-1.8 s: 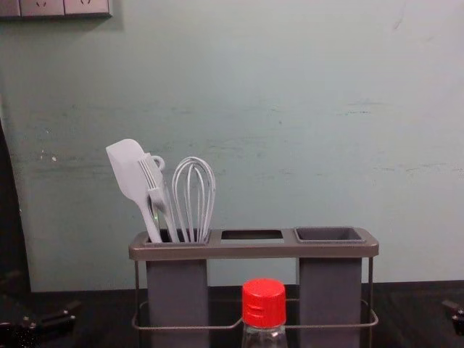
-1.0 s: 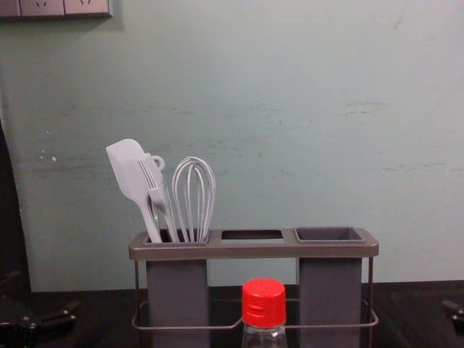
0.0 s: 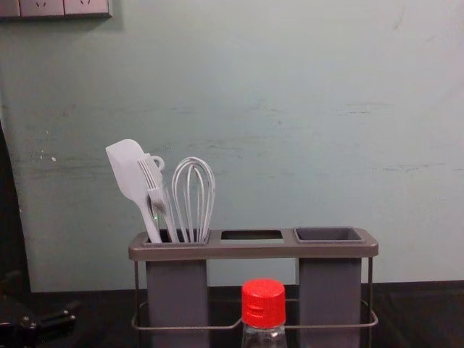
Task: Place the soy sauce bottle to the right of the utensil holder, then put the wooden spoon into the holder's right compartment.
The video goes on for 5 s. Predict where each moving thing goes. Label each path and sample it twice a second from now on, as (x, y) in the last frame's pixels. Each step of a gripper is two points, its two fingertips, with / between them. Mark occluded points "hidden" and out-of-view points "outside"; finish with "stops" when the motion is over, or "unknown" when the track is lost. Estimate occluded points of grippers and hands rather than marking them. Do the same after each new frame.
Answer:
soy sauce bottle with red cap: (264, 333) (264, 333) (264, 333) (264, 333) (264, 333) (264, 333) (268, 332) (296, 319) (372, 310) (458, 302) (438, 294)
robot's right gripper: outside (450, 337)/outside (373, 339)/(438, 301) (290, 340)/(358, 300) (244, 324)/(314, 288) (217, 319)/(285, 285) (226, 310)/(266, 290) (250, 279)/(278, 266) (374, 257)/(399, 247) (438, 246)/(461, 237) (413, 234)/(433, 227)

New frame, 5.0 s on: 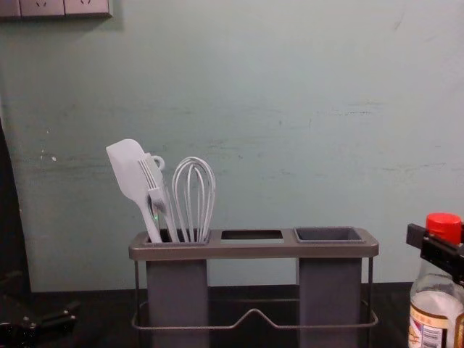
soy sauce bottle with red cap: (438, 294) (424, 293) (419, 297) (415, 294) (411, 297) (407, 298) stops
robot's right gripper: (413, 234)/(433, 227) (403, 232)/(421, 226) (399, 236)/(417, 231) (396, 233)/(414, 227) (389, 235)/(410, 228) (383, 233)/(426, 220) (394, 199)/(444, 186) (393, 177)/(447, 163) (347, 221)/(408, 200) (319, 316)/(384, 286) (316, 330)/(382, 300)

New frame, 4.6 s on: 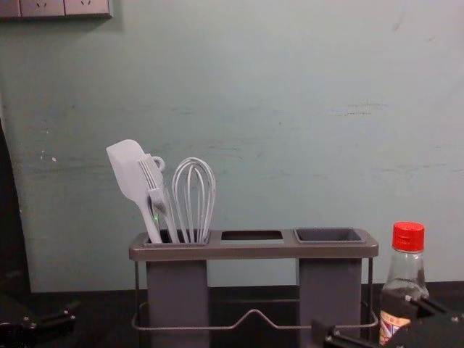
robot's right gripper: (317, 329)/(383, 299) (316, 329)/(382, 299) (321, 338)/(386, 310) outside outside outside outside outside outside outside outside

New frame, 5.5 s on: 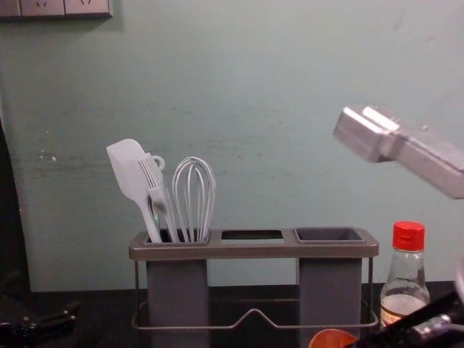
wooden spoon: (335, 344) (365, 295) (394, 245) (402, 233) (402, 232) (381, 194) (348, 135) (325, 115) (310, 119) (316, 157) (317, 191)
robot's right gripper: outside (328, 321)/(381, 292) (331, 200)/(388, 172) (337, 184)/(397, 154) (337, 184)/(396, 154) (326, 147)/(382, 119) (290, 75)/(340, 49) (276, 53)/(322, 31) (269, 69)/(315, 50) (277, 103)/(323, 85) (280, 136)/(326, 119)

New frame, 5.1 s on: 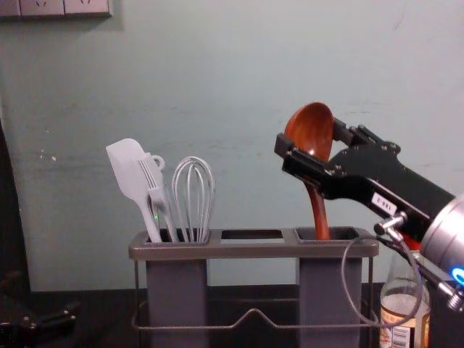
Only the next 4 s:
wooden spoon: (317, 197) (320, 217) (313, 227) (307, 237) stops
robot's right gripper: (280, 142)/(327, 125) (288, 164)/(334, 147) (285, 168)/(338, 149) (302, 87)/(360, 70) (385, 59)/(444, 40) (442, 139)/outside (450, 245)/outside (448, 269)/outside (449, 269)/outside

